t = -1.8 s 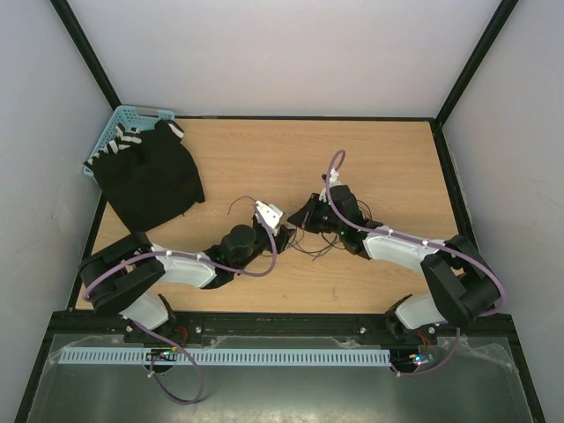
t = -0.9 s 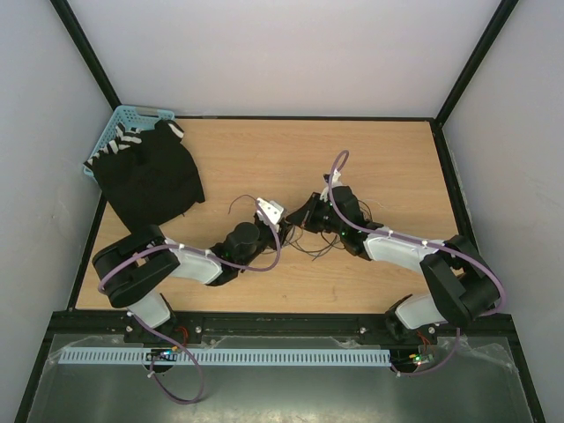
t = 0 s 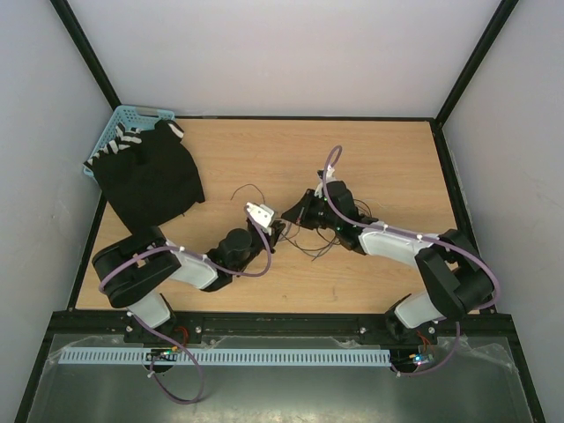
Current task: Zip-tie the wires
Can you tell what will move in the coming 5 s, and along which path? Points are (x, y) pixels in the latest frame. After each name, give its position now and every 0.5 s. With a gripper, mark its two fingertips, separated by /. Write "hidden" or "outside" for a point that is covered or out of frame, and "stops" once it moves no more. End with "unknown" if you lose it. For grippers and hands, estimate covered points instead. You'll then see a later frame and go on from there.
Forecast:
bundle of thin wires: (301, 228) (303, 227) (304, 226) (304, 227) (294, 223) (284, 222) (278, 224) (275, 225) (271, 225) stops
white zip tie: (283, 221) (285, 216) (286, 210) (284, 201) (273, 172) (265, 166) (262, 176) (260, 180) (255, 184) stops
robot's left gripper: (284, 223)/(285, 224) (283, 228)/(284, 228) (281, 228)/(282, 229) (278, 216)/(279, 217) (262, 189)/(264, 190) (256, 183)/(257, 184) (253, 192)/(254, 192) (253, 196)/(254, 196) (247, 198)/(248, 199) stops
robot's right gripper: (284, 214)/(284, 214) (292, 195)/(292, 195) (294, 187)/(294, 187) (289, 182)/(298, 180) (312, 188)/(333, 179) (311, 213)/(330, 199) (295, 224)/(306, 207) (288, 227)/(298, 207) (274, 205)/(279, 190) (262, 202)/(265, 190) (257, 205)/(260, 192)

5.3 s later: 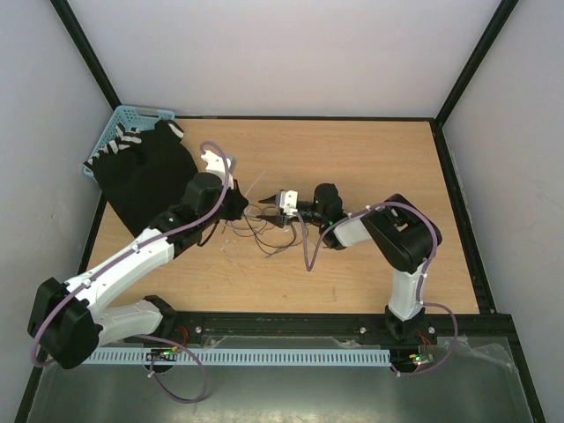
white zip tie: (253, 186) (253, 186) (249, 186) (246, 185) (244, 185) (241, 186) (239, 185) stops
robot's left gripper: (244, 200)/(246, 200) (245, 200)/(247, 200) (243, 201)/(244, 201) (238, 200)/(239, 200) (237, 200)/(239, 200) (234, 201)/(235, 201) stops
robot's right gripper: (256, 216)/(258, 202) (249, 213)/(251, 199) (249, 210)/(249, 210) (256, 201)/(256, 201) (261, 201)/(261, 201) (270, 203)/(270, 203) (275, 207)/(275, 207) (274, 223)/(279, 209) (268, 235)/(272, 223) (256, 229)/(259, 217) (253, 234)/(255, 223)

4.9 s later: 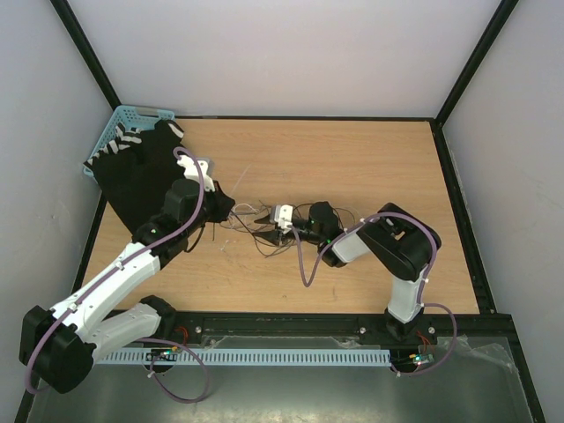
robot's right gripper: (252, 233)/(253, 222) (253, 235)/(255, 223) (253, 226)/(253, 226) (273, 217)/(273, 217) (289, 213)/(289, 213) (304, 210)/(304, 210) (313, 203)/(313, 203) (305, 210)/(306, 210) (285, 191)/(291, 183) (254, 183)/(264, 180) (241, 184)/(249, 185)

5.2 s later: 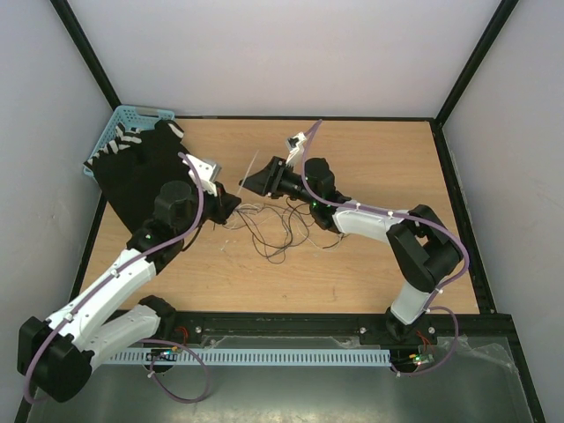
white zip tie: (247, 174) (245, 178) (244, 181) (245, 173) (246, 165) (248, 157) (249, 167) (245, 173) stops
robot's left gripper: (238, 197)/(240, 198) (234, 198)/(236, 199) (234, 198)/(236, 199) (234, 198)/(236, 199) (235, 198)/(236, 198) (236, 192)/(238, 192) (235, 197)/(240, 199) (237, 199)/(244, 202) (242, 198)/(247, 201) (235, 195)/(241, 198) (242, 199)/(251, 206)
robot's right gripper: (240, 182)/(247, 183) (251, 191)/(259, 191) (241, 186)/(249, 185) (233, 190)/(237, 190) (234, 185)/(234, 185) (244, 157)/(244, 157) (245, 173)/(245, 173) (239, 183)/(239, 183) (239, 183)/(239, 183) (246, 179)/(246, 179) (243, 186)/(243, 186)

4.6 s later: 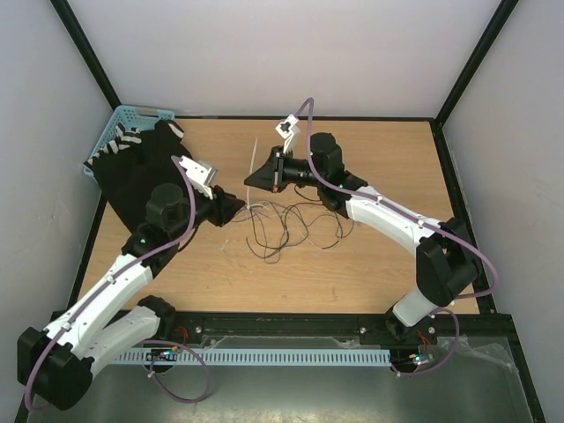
white zip tie: (251, 173) (248, 174) (248, 174) (237, 174) (236, 173) (237, 173) (237, 174) (235, 173) (232, 171) (230, 171) (228, 171)
robot's left gripper: (237, 197)/(244, 201) (243, 198)/(252, 206) (251, 199)/(254, 201) (251, 198)/(251, 198) (252, 199)/(252, 200) (252, 200)/(253, 201) (252, 201)/(253, 201) (251, 200)/(252, 200) (249, 198)/(249, 198) stops
robot's right gripper: (245, 181)/(245, 181) (242, 187)/(242, 187) (241, 188)/(241, 188) (256, 181)/(260, 176) (275, 197)/(280, 184) (266, 206)/(269, 197) (259, 209)/(260, 203) (258, 207)/(258, 207) (264, 203)/(264, 203) (269, 202)/(269, 202) (274, 200)/(274, 200)

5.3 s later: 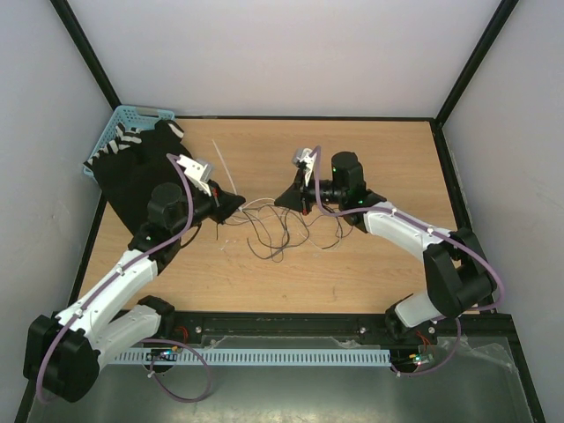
bundle of thin wires: (282, 226) (281, 226) (282, 226) (282, 226) (283, 226) (284, 224) (285, 222) (286, 221) (287, 222) (307, 212) (333, 197)
white zip tie: (227, 171) (227, 172) (230, 173) (231, 174) (232, 171) (233, 163) (235, 154) (238, 149) (242, 158) (284, 140) (339, 113)
robot's left gripper: (244, 197)/(244, 197) (244, 197)/(244, 198) (246, 200)/(246, 200) (247, 202)/(247, 202) (247, 202)/(247, 202) (247, 193)/(247, 193) (249, 190)/(249, 190) (252, 187)/(252, 187) (254, 188)/(255, 188) (284, 202)/(284, 202) (344, 144)/(344, 144)
robot's right gripper: (275, 201)/(275, 201) (271, 205)/(276, 195) (249, 179)/(256, 170) (235, 182)/(239, 177) (232, 188)/(232, 188) (229, 173)/(229, 173) (234, 163)/(234, 163) (237, 157)/(237, 157) (247, 155)/(247, 154) (328, 147)/(337, 142) (363, 159)/(381, 158)

